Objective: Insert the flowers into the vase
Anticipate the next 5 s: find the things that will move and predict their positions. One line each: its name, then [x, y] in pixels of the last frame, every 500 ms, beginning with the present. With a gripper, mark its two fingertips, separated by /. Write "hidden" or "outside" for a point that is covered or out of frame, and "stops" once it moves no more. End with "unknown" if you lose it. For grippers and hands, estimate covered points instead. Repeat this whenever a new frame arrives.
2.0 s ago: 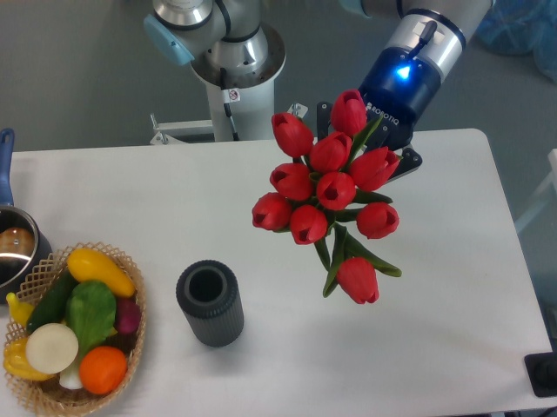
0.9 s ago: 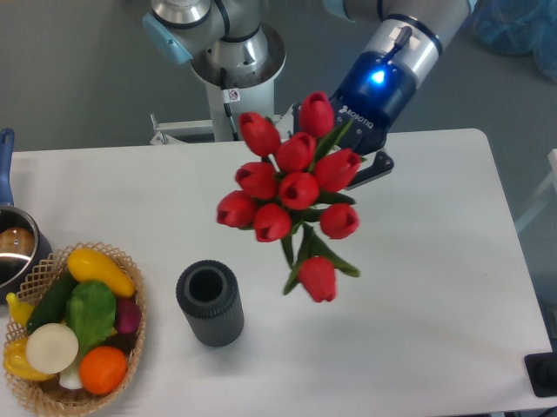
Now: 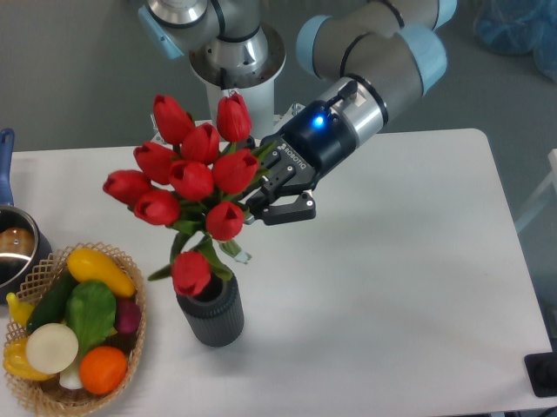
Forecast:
bouquet of red tulips: [191, 186] [199, 169] [213, 171] [211, 181] [210, 191] [214, 205] [218, 215] [218, 228] [218, 235] [220, 244] [220, 252]
gripper: [220, 233]/[208, 220] [215, 227]/[204, 213] [222, 226]/[212, 213] [217, 235]/[207, 223] [212, 240]/[203, 227] [214, 249]/[205, 236] [217, 258]/[208, 244] [217, 267]/[207, 254] [215, 269]/[205, 256] [217, 276]/[208, 263] [220, 282]/[211, 269]

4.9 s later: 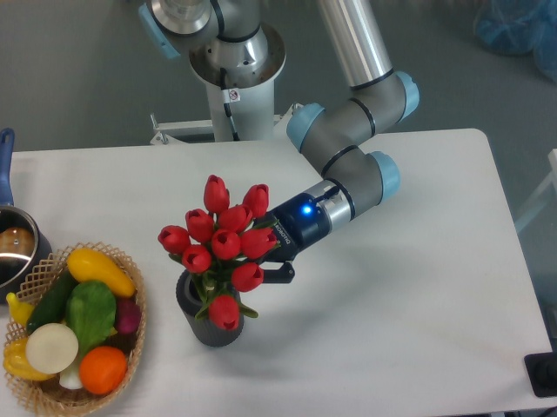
bouquet of red tulips: [221, 250] [218, 258] [213, 263] [210, 264] [207, 264] [205, 269] [203, 273] [200, 284] stops
gripper: [220, 281]/[211, 268] [220, 286]/[211, 273] [219, 289]/[210, 276] [212, 290]/[203, 277] [216, 292]/[207, 279] [218, 294]/[209, 281] [216, 295]/[207, 282] [219, 298]/[207, 280] [228, 304]/[205, 270] [237, 306]/[206, 262] [261, 292]/[225, 250]

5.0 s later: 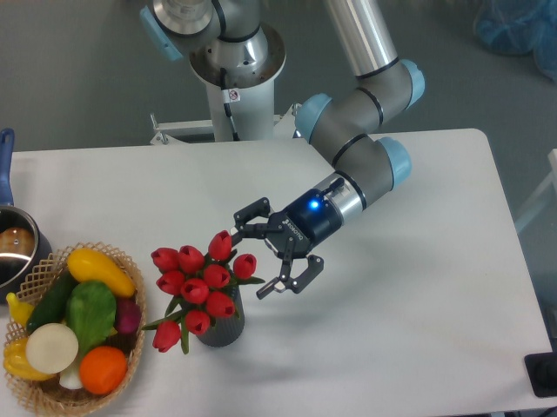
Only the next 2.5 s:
gripper: [261, 292]/[225, 250] [302, 277]/[262, 239] [366, 241]/[315, 212] [448, 194]/[392, 179] [503, 96]/[447, 90] outside

